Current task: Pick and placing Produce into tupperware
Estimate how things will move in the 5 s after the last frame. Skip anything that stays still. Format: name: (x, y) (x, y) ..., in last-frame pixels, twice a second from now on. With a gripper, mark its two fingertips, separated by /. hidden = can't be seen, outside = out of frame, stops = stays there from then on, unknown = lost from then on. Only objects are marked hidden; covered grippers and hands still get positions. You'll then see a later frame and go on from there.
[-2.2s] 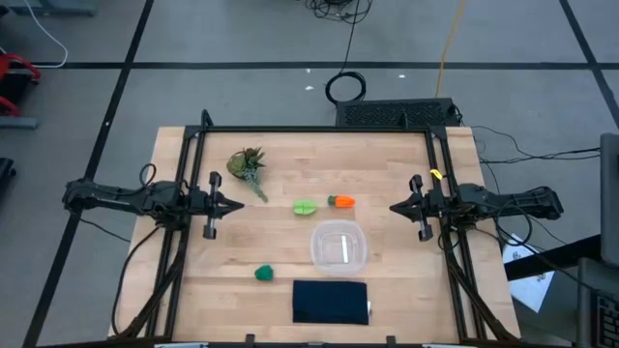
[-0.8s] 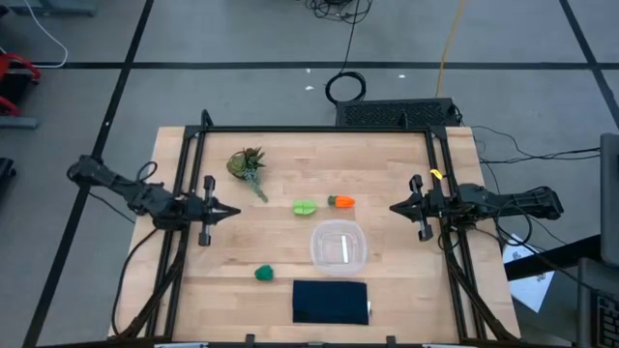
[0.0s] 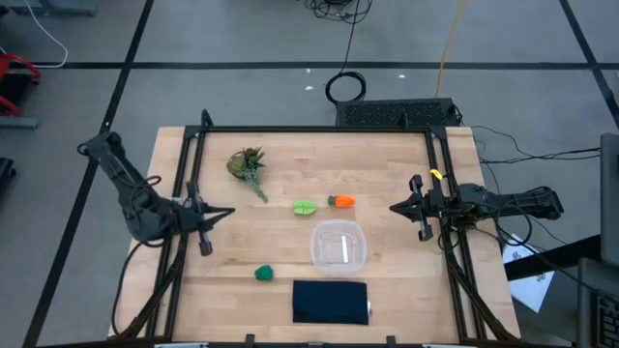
robot's left gripper: (235, 211)/(235, 211) (239, 226)/(239, 226) (243, 231)/(243, 231) (253, 243)/(253, 243) (250, 250)/(250, 250) (250, 253)/(250, 254) (260, 254)/(261, 267) (263, 249)/(267, 277) (262, 257)/(267, 284) stops

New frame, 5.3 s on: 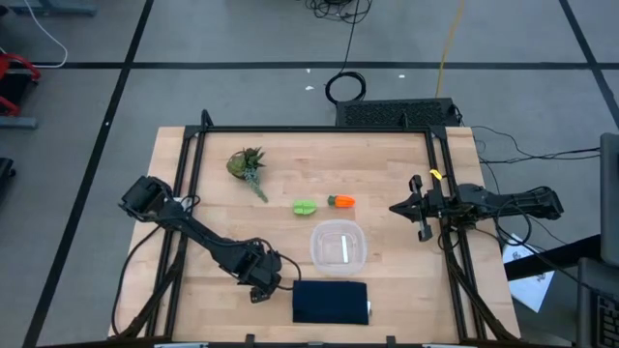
robot's left gripper: (265, 261)/(268, 286) (264, 266)/(266, 285) (265, 268)/(266, 279) (271, 263)/(271, 274) (288, 249)/(287, 261) (297, 247)/(296, 258) (307, 233)/(307, 244) (329, 234)/(327, 244) (334, 233)/(332, 243) (337, 235)/(334, 244) (337, 237)/(334, 247)

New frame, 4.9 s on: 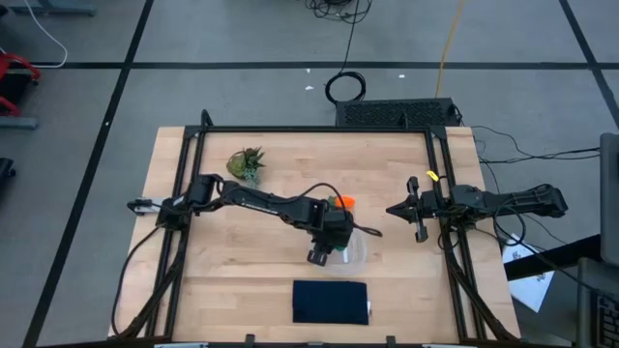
robot's left gripper: (337, 237)/(334, 247) (334, 235)/(331, 245) (333, 234)/(331, 244) (334, 232)/(330, 247) (335, 227)/(331, 240) (312, 215)/(312, 215) (295, 194)/(295, 194) (271, 192)/(271, 192) (254, 199)/(254, 199) (253, 207)/(253, 207) (253, 205)/(253, 205)
robot's right gripper: (387, 210)/(387, 210) (387, 210)/(387, 210) (387, 210)/(387, 210) (387, 210)/(387, 210) (387, 210)/(387, 210) (386, 210)/(386, 210) (386, 210)/(386, 210) (387, 209)/(387, 209) (389, 206)/(389, 206) (388, 202)/(388, 202) (379, 185)/(379, 185)

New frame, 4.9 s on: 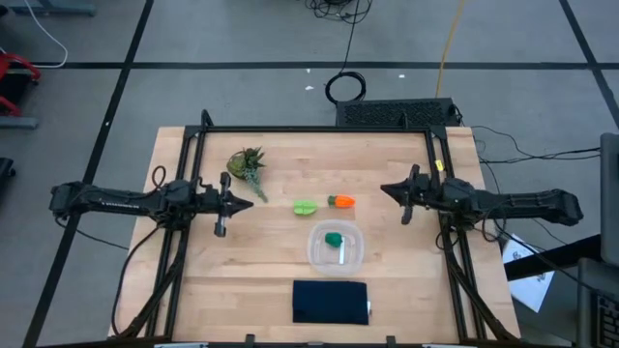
robot's right gripper: (381, 186)/(381, 186) (368, 180)/(368, 180) (351, 180)/(351, 180) (344, 181)/(344, 180) (342, 195)/(342, 179) (341, 205)/(341, 187) (342, 212)/(341, 194) (342, 209)/(341, 197) (341, 206)/(341, 198) (341, 197)/(341, 188) (343, 222)/(341, 212)

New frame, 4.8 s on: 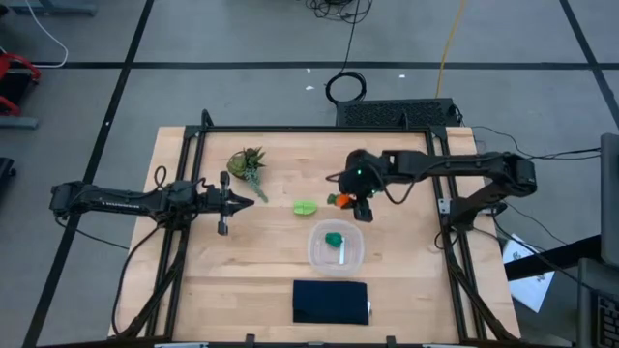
orange toy carrot: (341, 200) (339, 222) (336, 244) (332, 254) (330, 256) stops
robot's right gripper: (343, 207)/(342, 198) (338, 232)/(336, 223) (338, 251)/(335, 242) (336, 259)/(333, 250) (332, 262)/(329, 253) (332, 262)/(330, 253) (332, 262)/(330, 253) (331, 262)/(329, 253) (332, 263)/(330, 252) (332, 263)/(330, 251) (332, 250)/(331, 240)

